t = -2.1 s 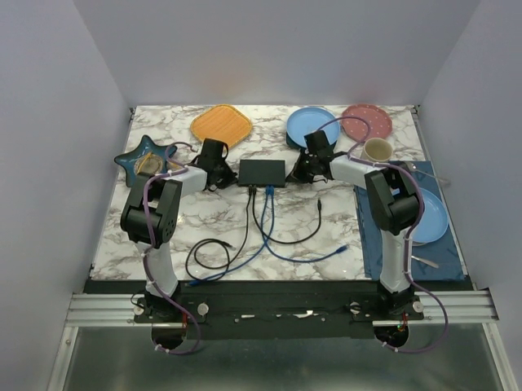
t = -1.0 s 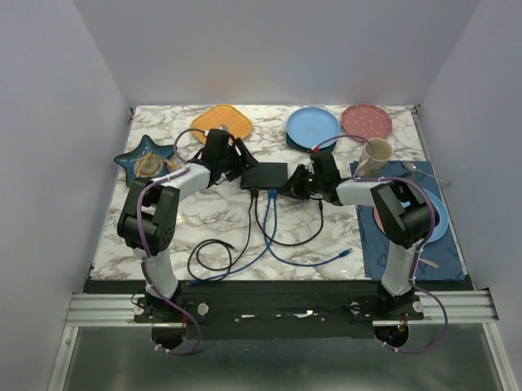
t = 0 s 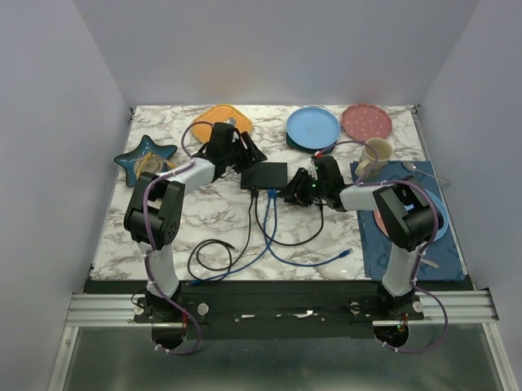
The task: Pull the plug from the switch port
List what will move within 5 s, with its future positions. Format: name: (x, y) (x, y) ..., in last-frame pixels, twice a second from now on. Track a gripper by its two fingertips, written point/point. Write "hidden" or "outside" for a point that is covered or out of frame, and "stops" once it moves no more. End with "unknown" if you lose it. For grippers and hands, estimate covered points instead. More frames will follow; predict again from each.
blue ethernet cable: (248, 248) (248, 248) (248, 248) (248, 248) (248, 248) (248, 248) (250, 251) (251, 255) (258, 253) (263, 243) (265, 236)
robot's left gripper: (254, 165)/(266, 158) (256, 174)/(266, 168) (256, 174)/(265, 168) (255, 174)/(265, 168) (255, 174)/(265, 168) (266, 187)/(275, 181) (268, 194)/(277, 187) (267, 192)/(276, 185) (260, 186)/(274, 176) (275, 192)/(293, 191) (293, 199)/(298, 200)
robot's right gripper: (279, 195)/(286, 200) (274, 191)/(279, 196) (273, 190)/(277, 194) (273, 190)/(275, 193) (274, 190)/(275, 192) (276, 191)/(277, 192) (277, 194)/(278, 194) (275, 201)/(276, 201) (289, 202)/(289, 203) (295, 181)/(296, 181) (297, 175)/(298, 175)

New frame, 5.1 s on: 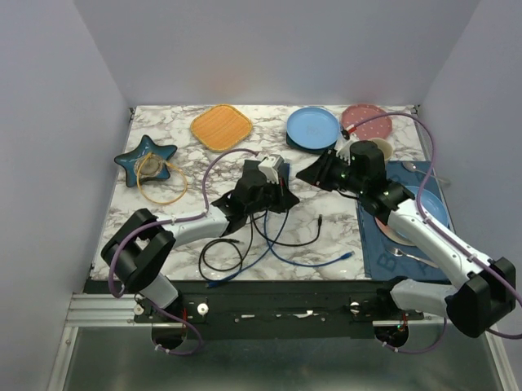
blue ethernet cable: (265, 235) (282, 203) (273, 148) (203, 119) (149, 175) (135, 192) stops
robot's left gripper: (298, 199)/(298, 199) (316, 178)/(316, 178) (288, 128)/(288, 128) (210, 72)/(210, 72) (145, 153)/(157, 136) (179, 149)/(198, 132) (230, 150)/(247, 141) (245, 161)/(250, 159) (240, 165)/(245, 163) (244, 168)/(248, 166) (234, 178)/(241, 174)
robot's right gripper: (297, 174)/(302, 176) (322, 160)/(339, 166) (321, 173)/(338, 180) (318, 182)/(335, 189) (316, 184)/(333, 189) (306, 189)/(323, 193) (288, 195)/(301, 199) (287, 193)/(288, 194) (298, 190)/(298, 190) (296, 186)/(296, 186) (301, 187)/(301, 187)

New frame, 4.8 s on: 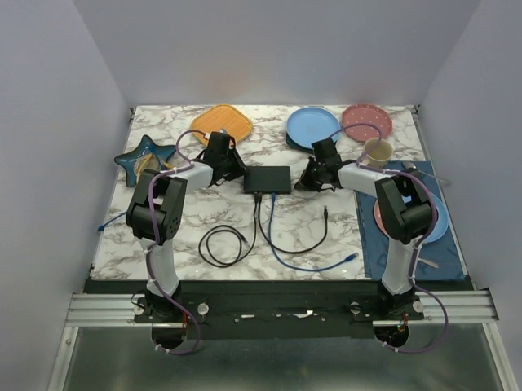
blue ethernet cable: (299, 246) (299, 247) (299, 247) (299, 247) (299, 247) (299, 247) (299, 247) (299, 247) (299, 247) (301, 248) (309, 256)
robot's left gripper: (244, 174)/(248, 171) (234, 170)/(241, 166) (258, 181)/(262, 179) (259, 184)/(263, 182) (260, 184)/(263, 182) (260, 185)/(263, 182) (260, 186)/(264, 184) (261, 186)/(264, 184) (266, 192)/(269, 189) (267, 195)/(270, 193) (267, 190)/(270, 188)
robot's right gripper: (296, 187)/(296, 187) (294, 188)/(297, 190) (276, 195)/(282, 200) (272, 194)/(277, 198) (272, 194)/(277, 199) (271, 193)/(274, 197) (273, 192)/(275, 196) (273, 194)/(274, 196) (273, 196)/(274, 197) (273, 196)/(275, 197) (278, 205)/(278, 206)

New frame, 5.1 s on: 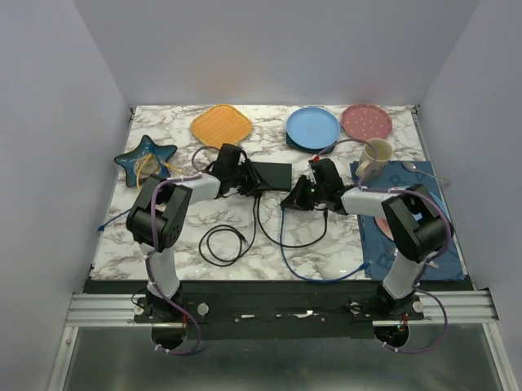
blue ethernet cable: (311, 258) (309, 237) (307, 230) (303, 218) (234, 148) (158, 165) (172, 191) stops
robot's left gripper: (265, 189)/(269, 186) (276, 192)/(293, 191) (281, 203)/(300, 205) (293, 197)/(293, 197) (219, 119)/(219, 119) (132, 137)/(132, 137) (143, 161)/(159, 140) (209, 178)/(230, 164) (225, 184)/(240, 169) (238, 194)/(250, 182) (245, 194)/(253, 186)
robot's right gripper: (283, 204)/(284, 204) (291, 174)/(292, 174) (288, 175)/(289, 176) (295, 176)/(305, 178) (320, 176)/(335, 179) (316, 189)/(332, 192) (311, 193)/(326, 195) (304, 184)/(330, 187) (286, 163)/(308, 167) (273, 173)/(273, 173) (266, 176)/(266, 176)

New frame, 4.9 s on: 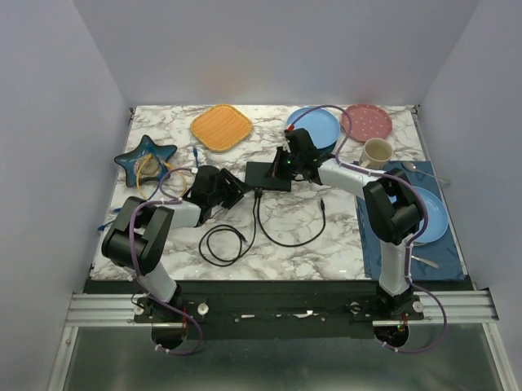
robot's left gripper: (244, 196)/(252, 187) (249, 191)/(254, 182) (253, 196)/(257, 188) (255, 195)/(258, 188) (254, 194)/(256, 188) (253, 192)/(256, 186) (254, 190)/(257, 185) (254, 192)/(257, 186) (254, 193)/(256, 188) (255, 191)/(257, 187) (257, 188)/(257, 188)

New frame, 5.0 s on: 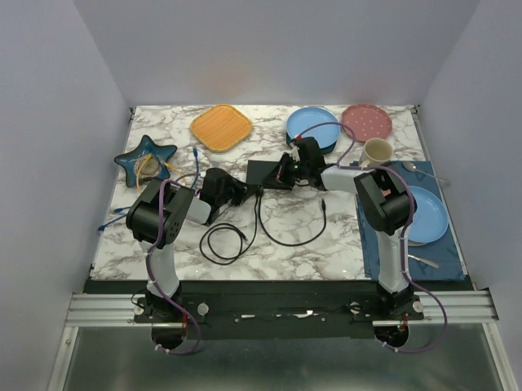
long coiled black cable: (231, 235) (231, 235) (231, 235) (227, 233) (207, 215) (190, 210) (184, 213) stops
robot's left gripper: (257, 188)/(257, 188) (257, 188)/(257, 188) (256, 189)/(256, 189) (254, 196)/(254, 196) (222, 170)/(222, 170) (142, 146)/(143, 143) (173, 165)/(188, 147) (243, 201)/(256, 190) (254, 193)/(263, 184) (255, 189)/(262, 180) (259, 188)/(264, 181)
robot's right gripper: (264, 182)/(264, 182) (267, 190)/(267, 190) (268, 189)/(268, 189) (267, 190)/(267, 190) (279, 181)/(279, 181) (287, 198)/(287, 198) (284, 189)/(284, 189) (272, 166)/(272, 166) (273, 177)/(273, 177) stops

